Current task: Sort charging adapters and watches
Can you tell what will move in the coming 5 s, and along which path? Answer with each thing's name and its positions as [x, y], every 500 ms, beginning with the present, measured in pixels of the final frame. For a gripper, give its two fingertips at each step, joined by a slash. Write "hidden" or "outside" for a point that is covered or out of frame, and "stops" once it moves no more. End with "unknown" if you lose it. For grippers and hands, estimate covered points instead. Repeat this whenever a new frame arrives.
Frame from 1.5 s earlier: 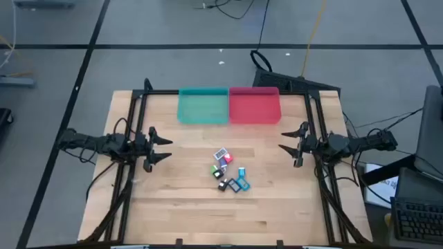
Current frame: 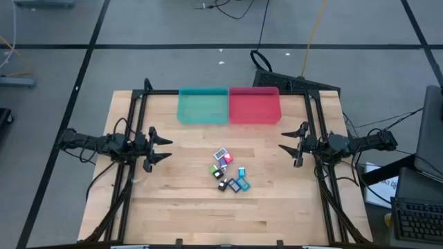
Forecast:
robot's right gripper: [279, 145]/[281, 135] [279, 145]/[281, 135] [279, 145]/[281, 135] [284, 139]/[285, 130] [280, 143]/[279, 136] [263, 154]/[263, 145] [240, 174]/[241, 162] [239, 176]/[239, 163] [240, 177]/[240, 165] [241, 177]/[241, 166] [241, 173]/[241, 164]

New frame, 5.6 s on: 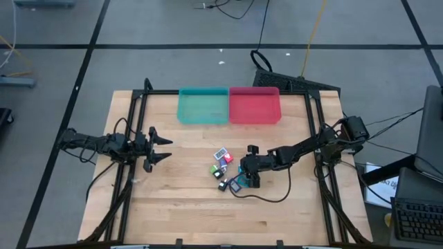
blue charging adapter: [242, 170] [241, 168] [240, 164] [246, 161] [250, 159] [250, 148] [253, 129] [258, 109] [261, 98] [259, 100] [257, 104]
robot's right gripper: [240, 172]/[240, 165] [239, 171]/[239, 164] [240, 166]/[240, 159] [247, 164]/[247, 157] [251, 163]/[251, 156] [248, 152]/[249, 145] [250, 130]/[253, 124] [257, 110]/[260, 105] [258, 100]/[262, 96] [255, 104]/[259, 100] [254, 106]/[258, 102]

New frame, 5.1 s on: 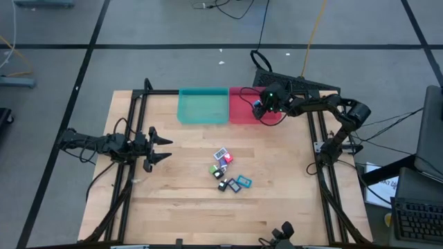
robot's right gripper: [254, 106]/[259, 102] [252, 103]/[257, 98] [248, 101]/[252, 96] [242, 128]/[243, 120] [243, 158]/[241, 149] [259, 165]/[256, 157] [268, 166]/[265, 159] [275, 166]/[271, 159] [251, 185]/[250, 175] [246, 189]/[247, 175] [246, 186]/[248, 176]

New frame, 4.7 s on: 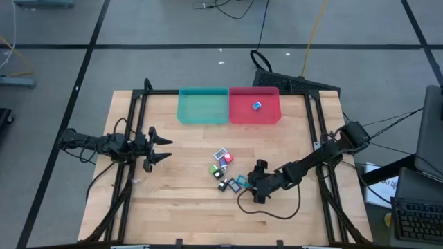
turquoise watch: [244, 181] [245, 180] [253, 163] [259, 147] [253, 145] [248, 143] [244, 142] [244, 142] [242, 139] [239, 136] [235, 132]
robot's left gripper: [173, 143]/[172, 154] [173, 143]/[172, 154] [173, 143]/[172, 154] [171, 140]/[169, 151] [173, 131]/[173, 138] [196, 138]/[199, 146] [226, 137]/[231, 146] [242, 138]/[247, 145] [242, 140]/[246, 145] [242, 138]/[243, 140] [233, 128]/[234, 130]
robot's right gripper: [246, 187]/[248, 175] [247, 183]/[248, 177] [255, 166]/[256, 159] [260, 151]/[263, 144] [253, 147]/[254, 139] [247, 144]/[248, 137] [246, 145]/[248, 139] [246, 145]/[248, 139] [246, 145]/[248, 138] [246, 145]/[248, 138] [252, 144]/[254, 135]

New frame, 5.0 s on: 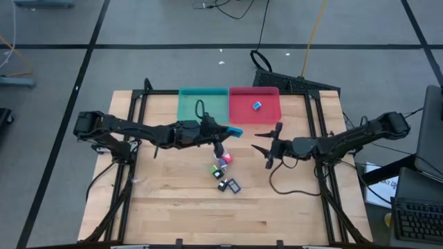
turquoise watch: [235, 132] [211, 124] [195, 116] [192, 109] [189, 106] stops
robot's left gripper: [233, 128]/[234, 130] [209, 121]/[210, 123] [193, 115]/[194, 116] [189, 106]/[191, 107] [186, 103]/[188, 105] [190, 102]/[193, 104] [188, 102]/[191, 103] [186, 102]/[189, 104] [190, 99]/[194, 101] [194, 108]/[195, 111] [187, 124]/[187, 128]
robot's right gripper: [252, 144]/[254, 135] [263, 147]/[264, 138] [270, 147]/[270, 140] [273, 141]/[273, 134] stops

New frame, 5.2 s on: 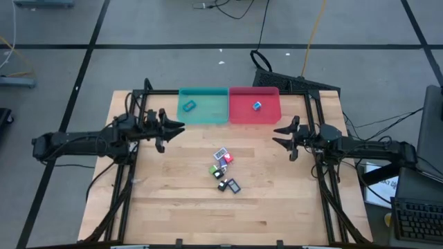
robot's left gripper: [185, 124]/[185, 128] [181, 128]/[182, 132] [176, 127]/[176, 130] [176, 126]/[177, 129] [176, 125]/[177, 129] [176, 125]/[177, 129] [175, 123]/[176, 127] stops
robot's right gripper: [273, 138]/[273, 131] [266, 147]/[266, 140] [251, 150]/[252, 140] [230, 159]/[233, 148] [228, 162]/[231, 151] [233, 162]/[235, 152] [228, 163]/[230, 152] [230, 161]/[233, 151] stops

